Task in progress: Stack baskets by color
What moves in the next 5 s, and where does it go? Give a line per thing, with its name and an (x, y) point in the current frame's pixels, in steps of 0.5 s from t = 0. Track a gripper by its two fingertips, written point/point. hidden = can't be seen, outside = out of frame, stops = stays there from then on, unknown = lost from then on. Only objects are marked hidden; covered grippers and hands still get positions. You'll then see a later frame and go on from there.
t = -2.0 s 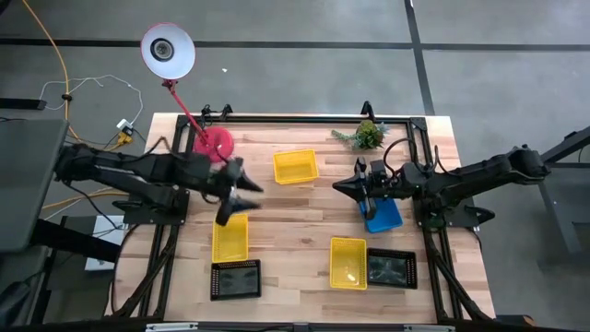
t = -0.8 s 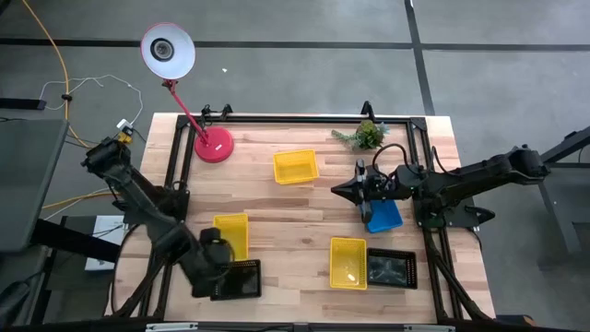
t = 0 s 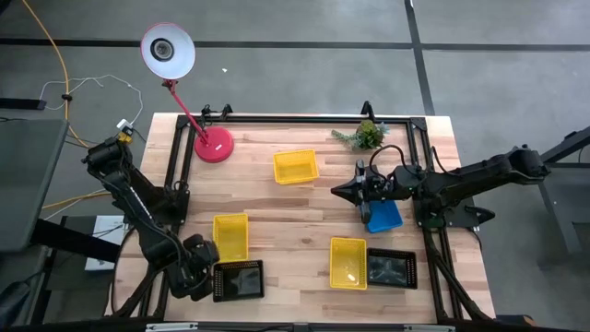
black plastic basket: (239, 280) (242, 282) (243, 283) (243, 283) (243, 283) (249, 279) (274, 245) (301, 213) (319, 210) (326, 211) (341, 210)
robot's left gripper: (212, 266)/(215, 279) (218, 265)/(220, 278) (234, 261)/(234, 275) (239, 263)/(238, 277) (240, 262)/(239, 276) (244, 263)/(244, 264) (266, 228)/(266, 228) (291, 199)/(291, 200) (310, 195)/(310, 195) (310, 195)/(310, 195) (315, 188)/(317, 197)
robot's right gripper: (331, 191)/(331, 191) (331, 192)/(331, 192) (331, 192)/(331, 192) (331, 193)/(331, 193) (331, 193)/(331, 193) (331, 193)/(331, 193) (335, 183)/(335, 183) (332, 190)/(332, 190) (336, 199)/(341, 193) (331, 204)/(338, 196) (352, 190)/(352, 190)

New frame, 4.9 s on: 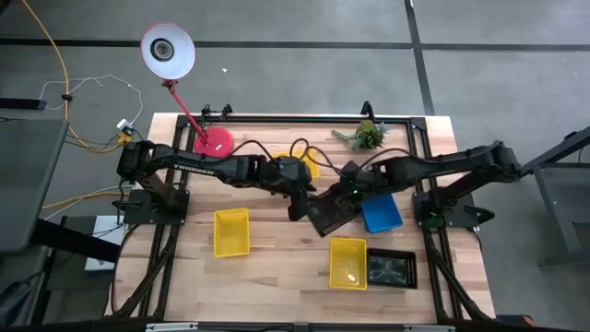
black plastic basket: (332, 211) (373, 215) (397, 243) (401, 265) (391, 262) (384, 255) (382, 248) stops
black plastic basket: (392, 268) (392, 268) (392, 268) (392, 268) (391, 266) (386, 258) (383, 250) stops
robot's left gripper: (315, 192)/(317, 198) (294, 163)/(296, 176) (284, 153)/(285, 163) (291, 168)/(291, 168) stops
robot's right gripper: (345, 193)/(345, 193) (386, 193)/(386, 193) (409, 231)/(409, 231) (425, 251)/(425, 251) (415, 248)/(415, 248) (405, 241)/(405, 241) (403, 238)/(403, 238) (397, 238)/(410, 237) (406, 241)/(420, 237) (406, 248)/(406, 248) (407, 245)/(407, 245)

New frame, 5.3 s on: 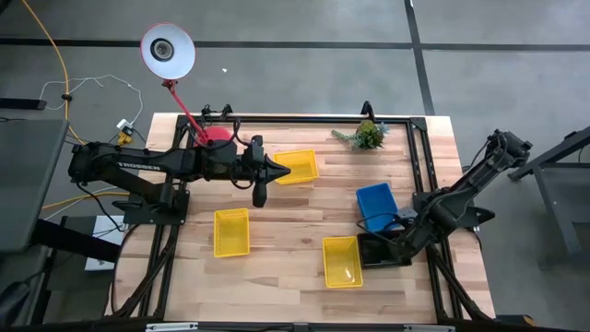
yellow plastic basket: (342, 262) (342, 262) (342, 262) (342, 262) (342, 262) (342, 262) (329, 240) (316, 219) (302, 197) (296, 161) (298, 163)
robot's left gripper: (290, 171)/(290, 171) (290, 170)/(290, 170) (278, 187)/(278, 187) (264, 182)/(264, 182) (259, 172)/(259, 172) (260, 170)/(260, 170) (260, 170)/(260, 170) (260, 170)/(260, 170) (245, 159)/(245, 159) stops
robot's right gripper: (409, 246)/(409, 246) (411, 241)/(411, 241) (359, 224)/(359, 224) (328, 188)/(328, 188) (325, 193)/(325, 193) (345, 235)/(345, 225) (346, 251)/(345, 237) (343, 238)/(343, 237) (322, 192)/(322, 192) (315, 166)/(315, 166) (318, 165)/(318, 165)

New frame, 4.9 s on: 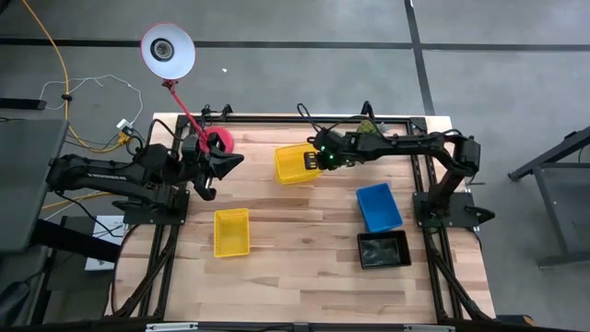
robot's left gripper: (244, 157)/(244, 157) (245, 156)/(245, 156) (245, 156)/(245, 156) (245, 156)/(245, 156) (245, 154)/(245, 154) (245, 154)/(245, 154) (246, 157)/(246, 157) (246, 163)/(246, 164) (258, 170)/(258, 180) (228, 193)/(230, 206) (236, 205)/(237, 218)
robot's right gripper: (318, 166)/(318, 166) (319, 166)/(319, 166) (319, 166)/(319, 166) (316, 162)/(324, 161) (329, 168)/(336, 165) (334, 171)/(334, 171) (352, 167)/(352, 167) (345, 171)/(345, 171) stops

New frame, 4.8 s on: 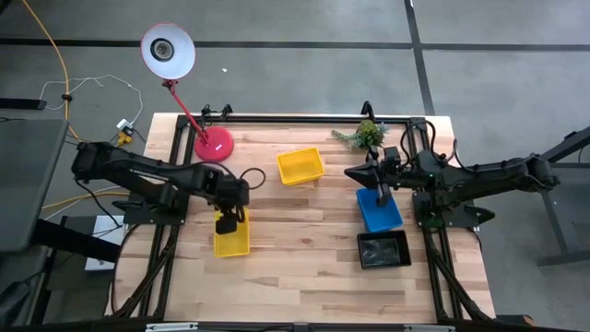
yellow plastic basket: (231, 232) (231, 232) (249, 217) (286, 163) (301, 154) (299, 161) (294, 162) stops
robot's left gripper: (237, 206)/(237, 219) (236, 206)/(236, 215) (245, 198)/(245, 198) (273, 153)/(273, 153) (286, 153)/(286, 153) (282, 162)/(282, 162) (274, 161)/(274, 161) (273, 161)/(273, 161) (278, 161)/(278, 161) (274, 156)/(280, 156) (279, 134)/(284, 139)

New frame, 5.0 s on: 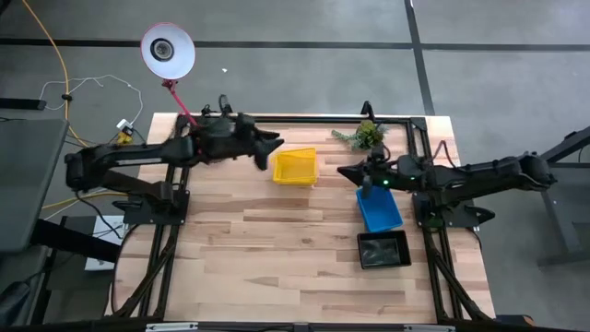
robot's left gripper: (279, 134)/(284, 139) (261, 146)/(261, 147) (257, 148)/(257, 148) (258, 148)/(258, 148) (258, 153)/(258, 153) (250, 166)/(250, 166) (234, 182)/(234, 182) (231, 188)/(231, 188) stops
robot's right gripper: (338, 170)/(338, 169) (321, 171)/(321, 171) (317, 167)/(317, 167) (315, 161)/(315, 161) (327, 178)/(327, 178) (345, 171)/(345, 171) (345, 164)/(345, 164) (348, 163)/(348, 163) (377, 174)/(377, 174) (378, 178)/(378, 178) (368, 186)/(368, 186)

